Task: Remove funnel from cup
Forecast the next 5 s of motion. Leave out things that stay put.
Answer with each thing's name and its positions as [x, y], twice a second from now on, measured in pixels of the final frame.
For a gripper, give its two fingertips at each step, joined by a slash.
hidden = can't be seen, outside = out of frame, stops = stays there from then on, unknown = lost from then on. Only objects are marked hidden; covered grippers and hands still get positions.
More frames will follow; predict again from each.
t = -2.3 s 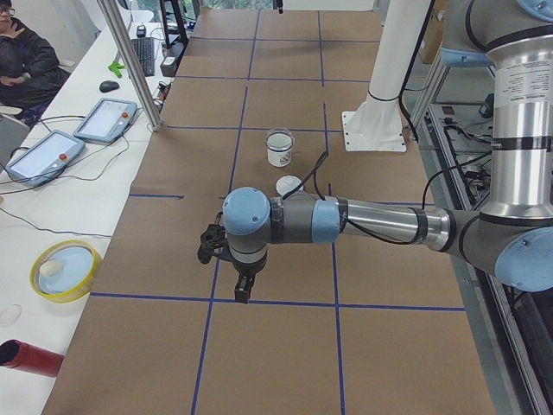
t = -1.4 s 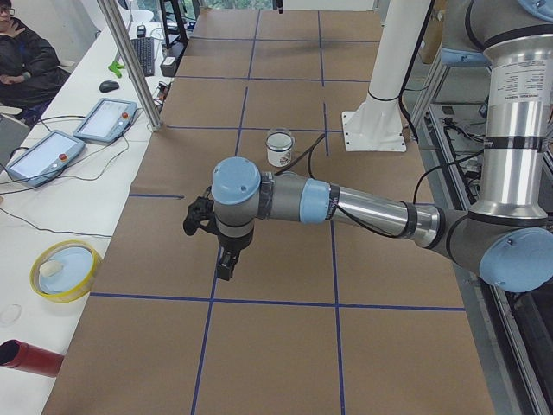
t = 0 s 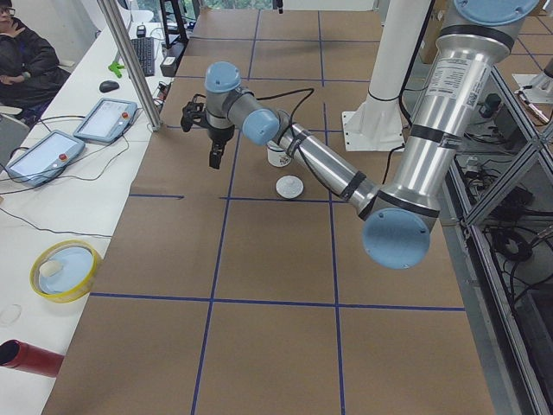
clear glass funnel: [279, 140] [279, 140] [279, 140] [279, 140] [277, 138] [265, 129] [253, 120] [239, 116] [217, 136] [196, 154] [199, 158]
robot's left gripper: [216, 169]/[223, 147] [251, 139]/[249, 121] [276, 132]/[273, 117] [281, 138]/[277, 125] [280, 133]/[280, 131] [281, 127]/[281, 126] [263, 113]/[263, 112] [229, 103]/[229, 102] [197, 121]/[196, 120] [190, 143]/[189, 142] [193, 151]/[189, 146]

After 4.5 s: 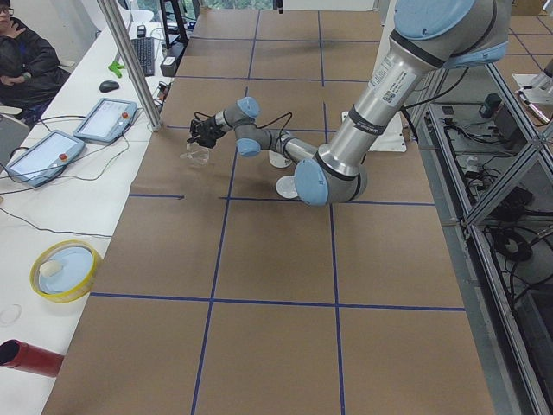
robot's left gripper: [190, 143]/[189, 142] [192, 151]/[189, 147] [199, 152]/[190, 136] [220, 150]/[213, 130] [245, 162]/[247, 143] [268, 181]/[273, 163] [285, 187]/[288, 169] [288, 188]/[290, 170] [289, 189]/[291, 172] [289, 188]/[291, 173] [289, 184]/[289, 178]

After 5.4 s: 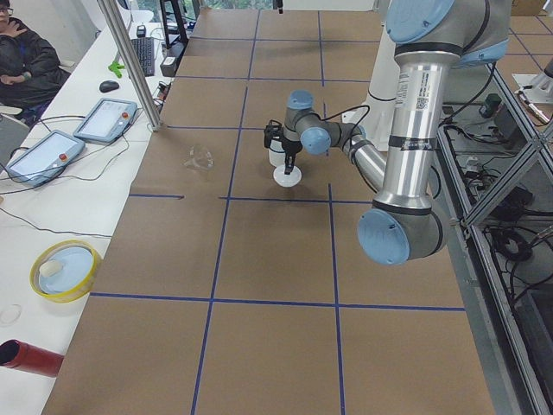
white round lid: [287, 176] [283, 158] [279, 141] stops
robot's left gripper: [287, 173]/[288, 167] [285, 142]/[285, 136] [279, 135]/[279, 129] [278, 138]/[278, 132] [278, 138]/[279, 132] [280, 138]/[280, 132] [282, 139]/[282, 133] [282, 140]/[283, 134] [282, 142]/[283, 130] [272, 143]/[275, 128] [237, 177]/[248, 160]

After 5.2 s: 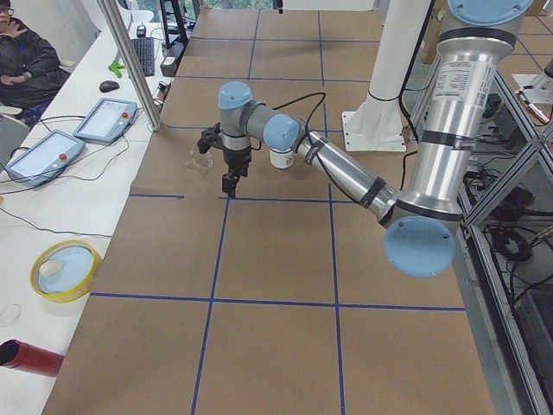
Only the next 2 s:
robot's left gripper: [233, 198]/[244, 179] [241, 276]/[249, 249] [245, 310]/[253, 279] stops

